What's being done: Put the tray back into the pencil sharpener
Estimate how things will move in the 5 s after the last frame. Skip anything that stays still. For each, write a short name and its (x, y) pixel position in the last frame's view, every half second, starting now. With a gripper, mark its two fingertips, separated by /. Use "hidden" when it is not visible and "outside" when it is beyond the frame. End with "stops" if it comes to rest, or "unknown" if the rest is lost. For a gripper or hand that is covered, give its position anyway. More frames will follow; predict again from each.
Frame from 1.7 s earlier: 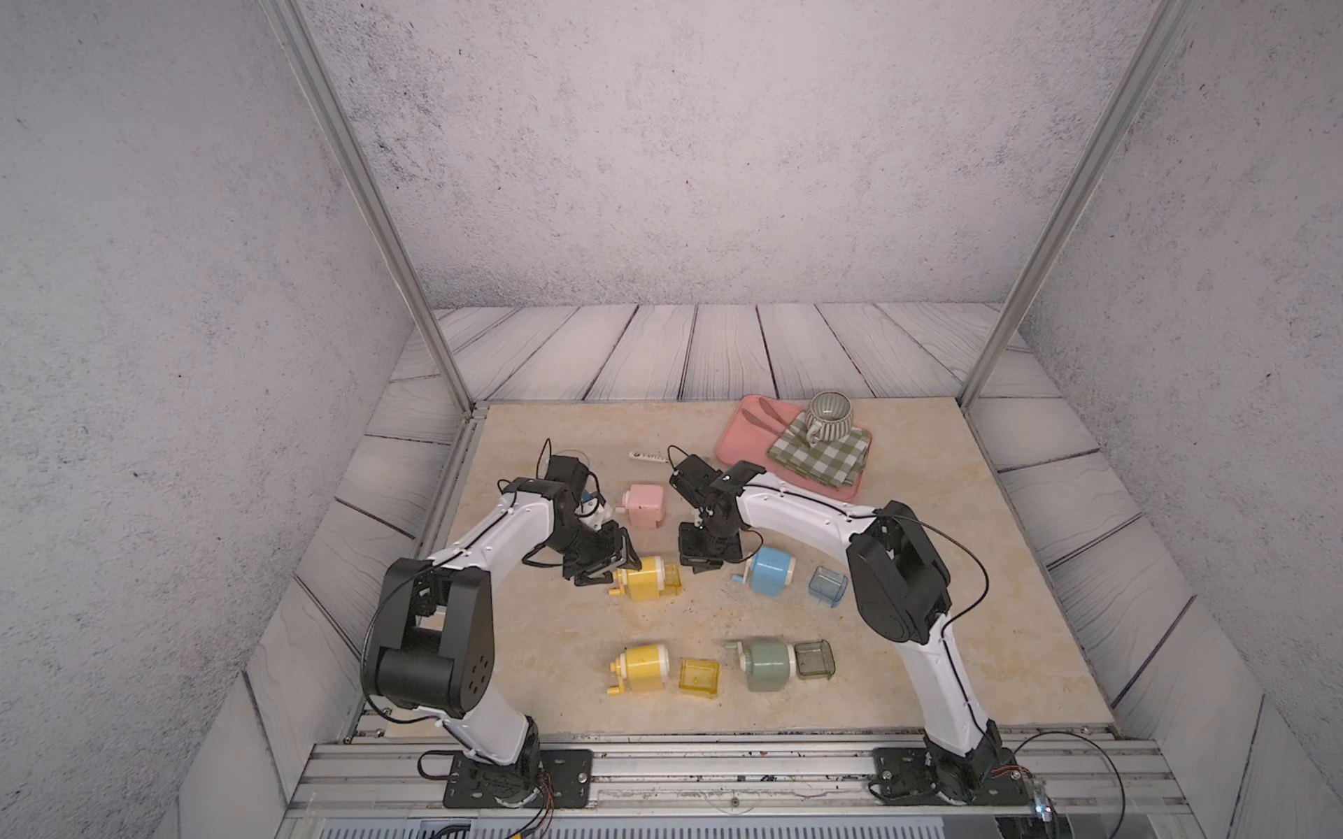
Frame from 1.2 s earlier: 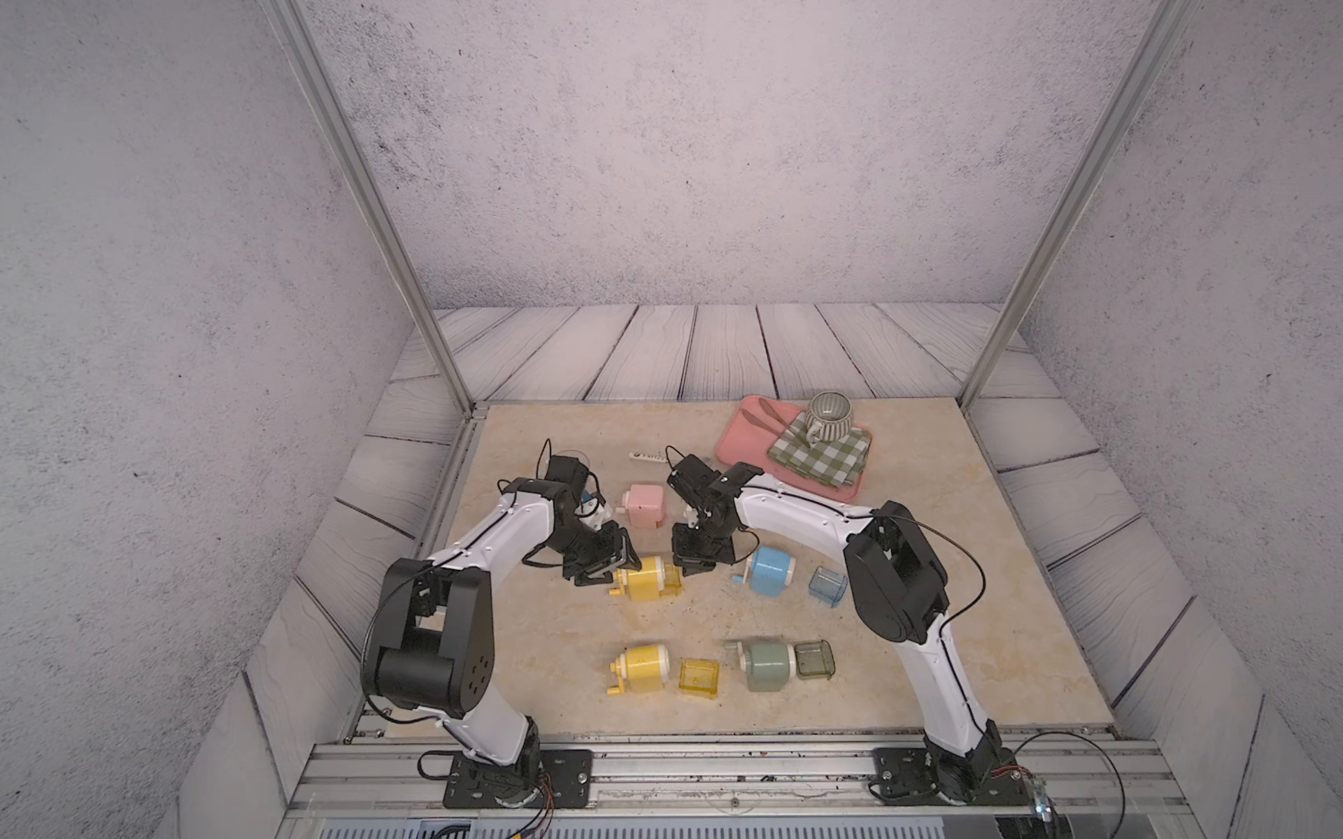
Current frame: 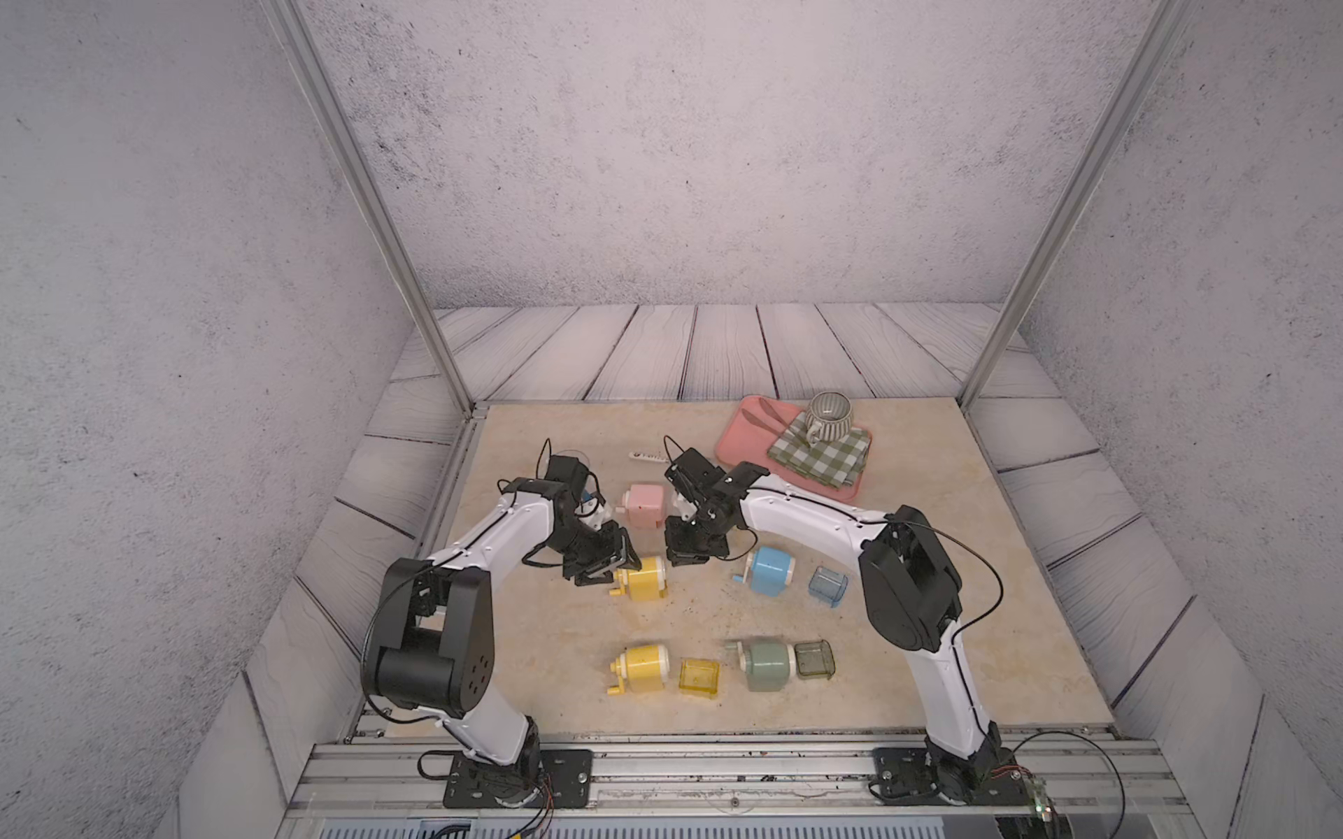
robot's left gripper: (615, 579)/(640, 567) (615, 579)/(640, 567) (615, 579)/(641, 567) (616, 578)/(641, 567) (616, 579)/(641, 567) (611, 570)/(642, 557) (582, 543)/(615, 528) (560, 613)/(592, 595) (567, 656)/(600, 639) stops
robot's right gripper: (666, 579)/(666, 579) (664, 578)/(664, 578) (674, 565)/(674, 565) (666, 581)/(666, 581) (664, 582)/(664, 582) (673, 563)/(682, 564) (697, 524)/(712, 524) (690, 596)/(710, 593) (689, 660)/(709, 659) (700, 667)/(718, 667) (708, 673)/(725, 674)

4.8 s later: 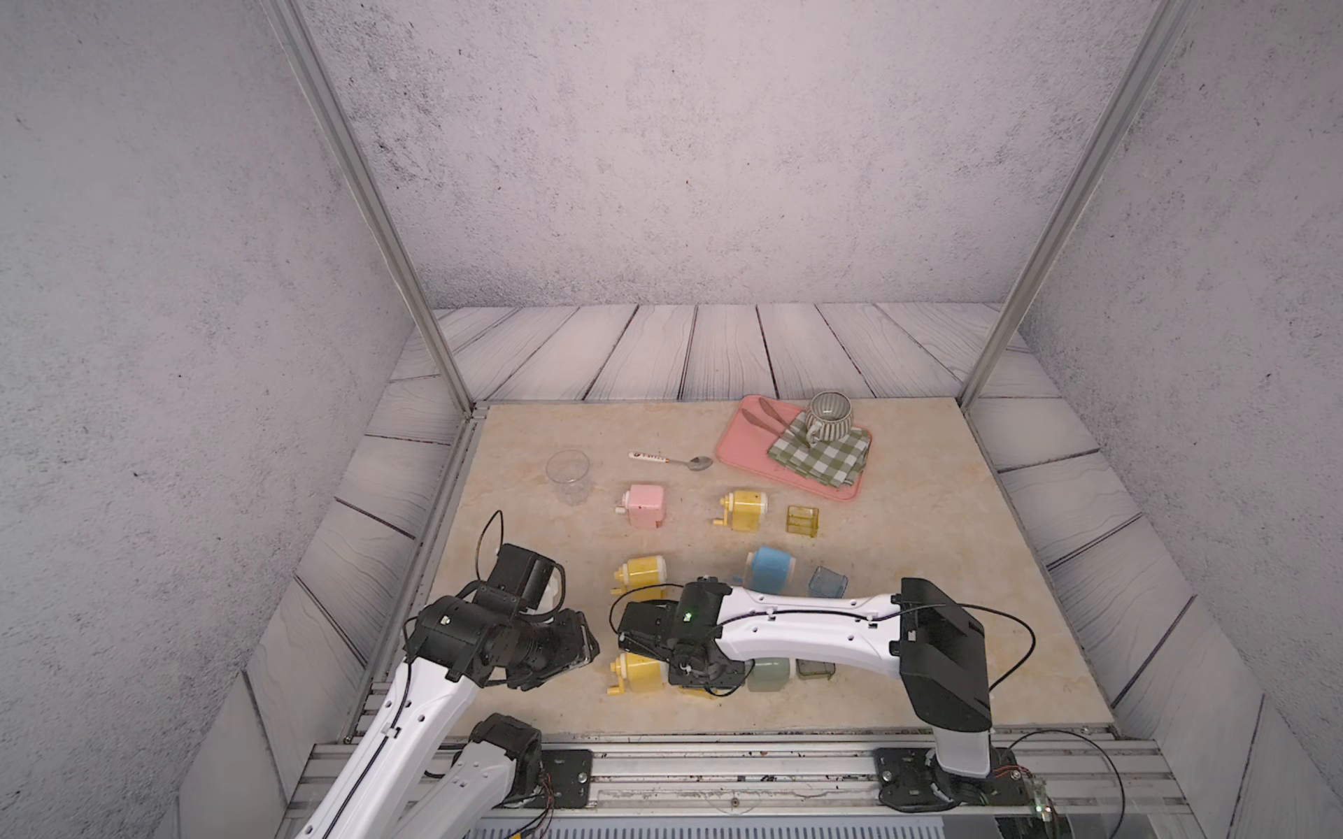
robot's left gripper: (563, 665)/(597, 649) (566, 662)/(600, 647) (567, 661)/(601, 646) (569, 658)/(602, 643) (568, 657)/(602, 642) (568, 657)/(602, 642) (587, 668)/(622, 651) (604, 670)/(635, 650) stops

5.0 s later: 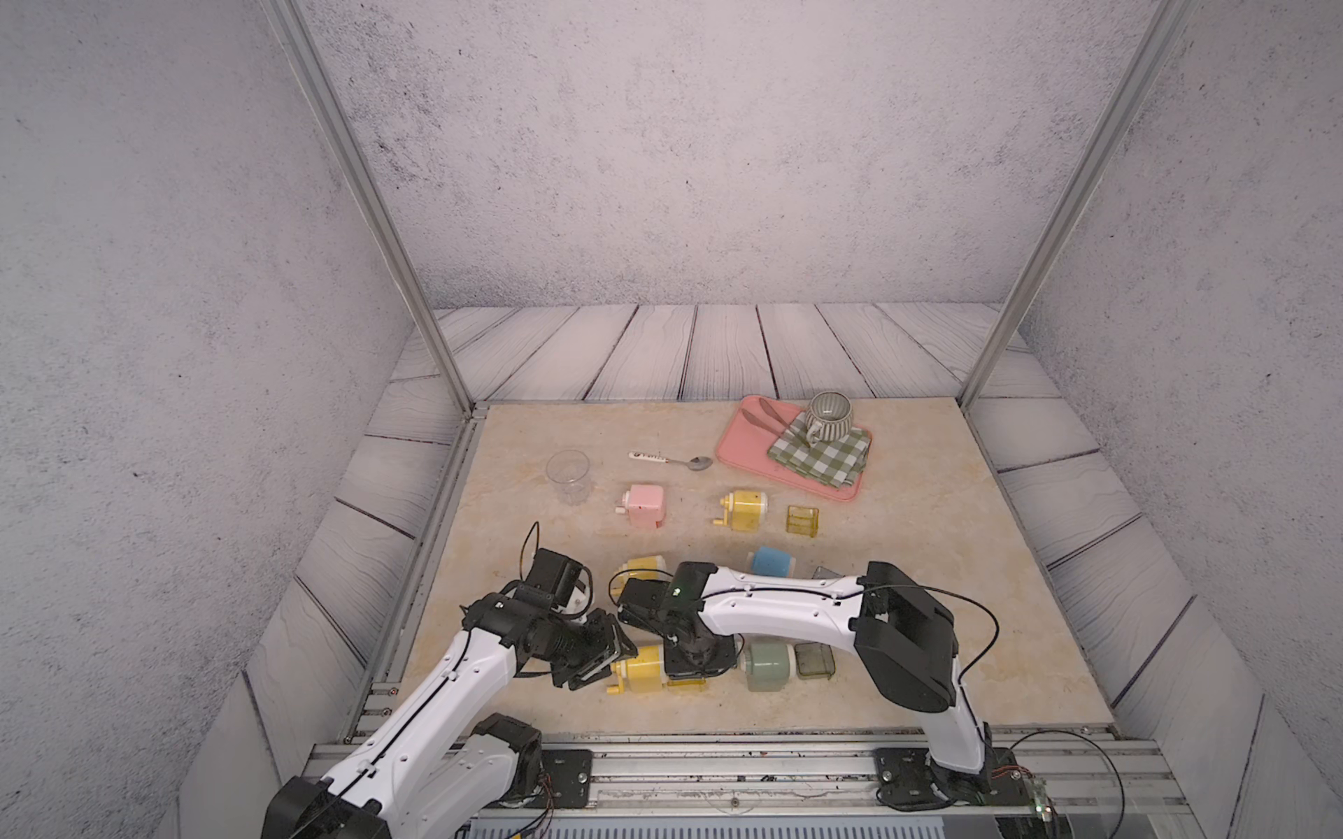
robot's right gripper: (704, 668)/(704, 668) (702, 668)/(702, 668) (697, 663)/(698, 663) (696, 664)/(696, 664) (696, 667)/(696, 667) (692, 667)/(692, 667) (682, 668)/(684, 668) (679, 658)/(690, 658) (696, 658)/(696, 658) (686, 663)/(686, 663) (684, 670)/(684, 670)

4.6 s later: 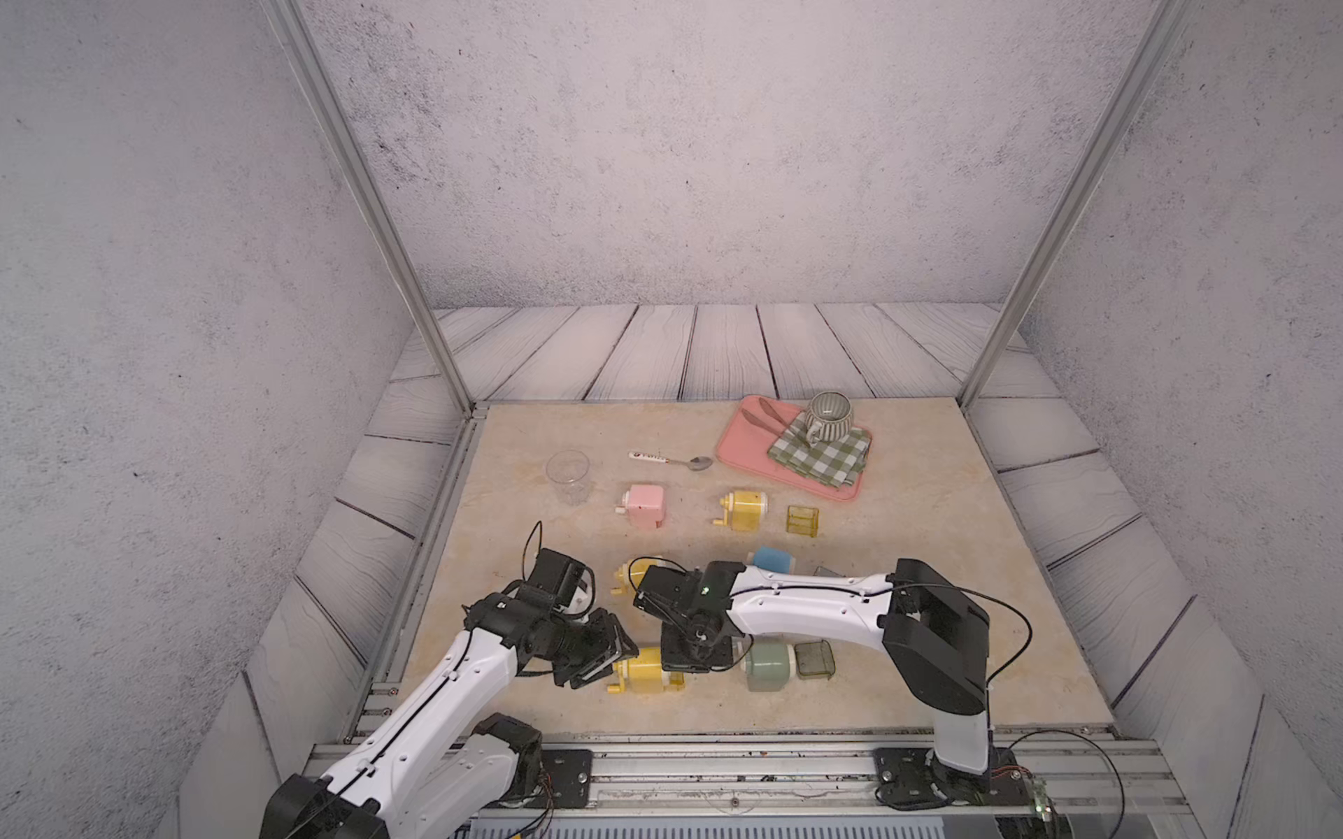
robot's left gripper: (613, 670)/(637, 653) (613, 670)/(637, 653) (613, 670)/(637, 653) (613, 669)/(637, 653) (613, 669)/(636, 653) (611, 669)/(635, 652) (605, 660)/(635, 640) (579, 639)/(612, 622) (610, 545)/(643, 531) (657, 486)/(690, 475) (682, 490)/(710, 482)
robot's right gripper: (686, 665)/(686, 665) (684, 671)/(684, 671) (680, 670)/(680, 670) (675, 671)/(675, 671) (671, 671)/(671, 671) (672, 655)/(677, 656) (680, 639)/(692, 639) (715, 571)/(733, 572) (806, 511)/(826, 514) (822, 514)/(840, 518) (808, 515)/(822, 517)

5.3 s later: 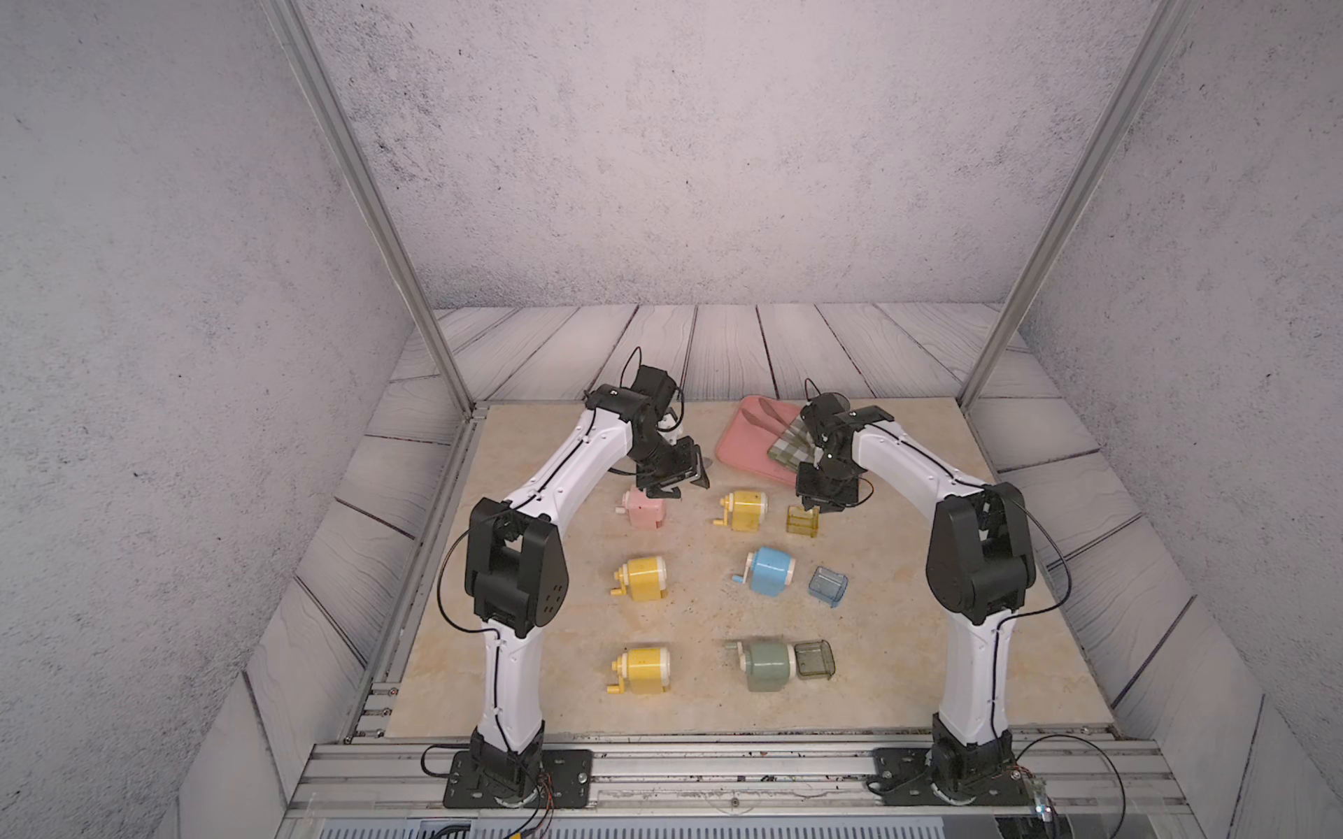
robot's left gripper: (681, 494)/(708, 484) (682, 499)/(708, 489) (681, 508)/(707, 498) (681, 508)/(708, 498) (687, 502)/(713, 491) (701, 499)/(729, 486) (711, 500)/(738, 489) (721, 506)/(746, 496) stops
robot's right gripper: (807, 507)/(821, 509) (813, 512)/(826, 514) (810, 516)/(824, 519) (812, 516)/(818, 517) (818, 518)/(818, 518) (821, 509)/(822, 509) (815, 511)/(815, 511) (808, 515)/(808, 515) (797, 512)/(798, 512) stops

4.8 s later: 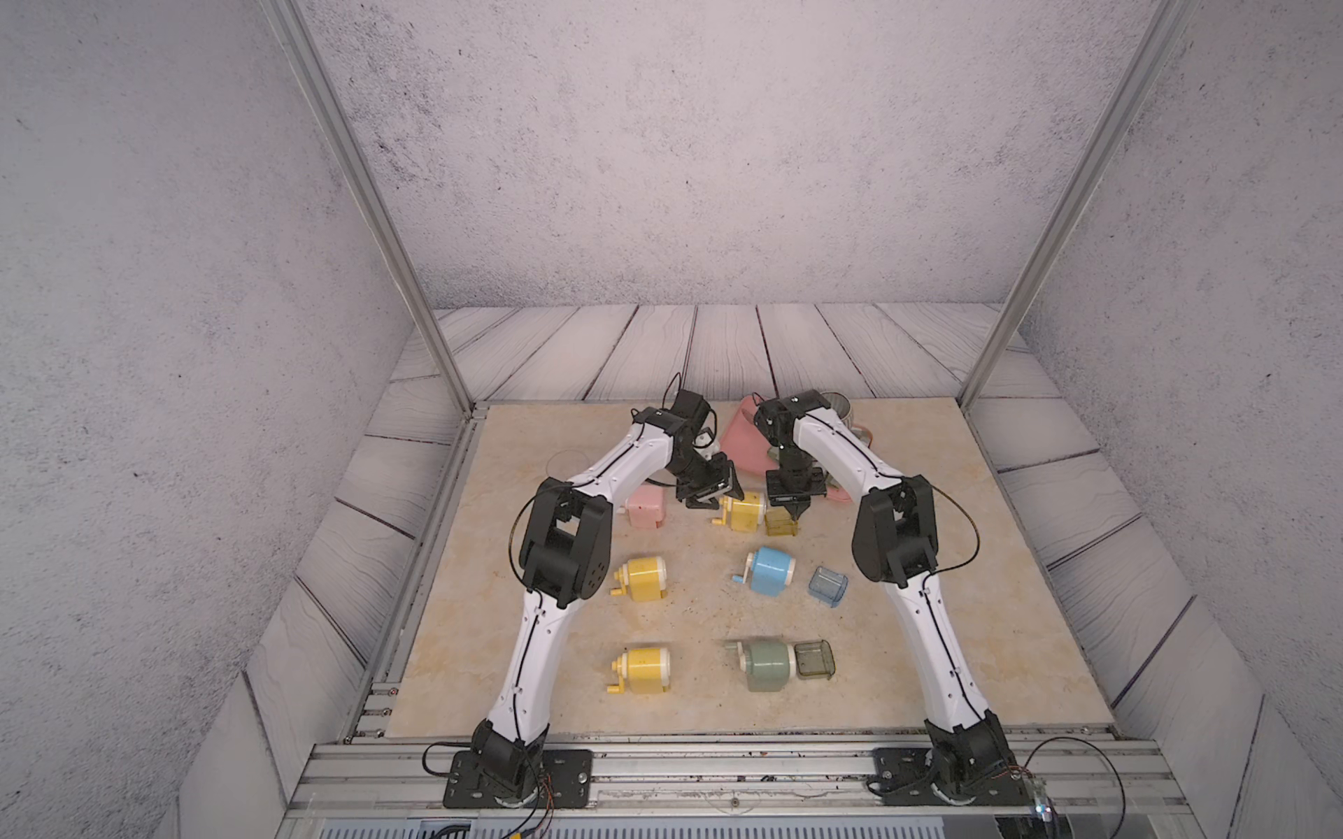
robot's right gripper: (794, 517)/(795, 517) (792, 522)/(793, 522) (791, 521)/(791, 521) (785, 519)/(786, 519) (783, 518)/(784, 518) (782, 516)/(782, 516) (781, 516)/(781, 516) (777, 514)/(777, 514) (766, 513)/(770, 513) (766, 510)/(776, 511) (774, 499)/(786, 502)

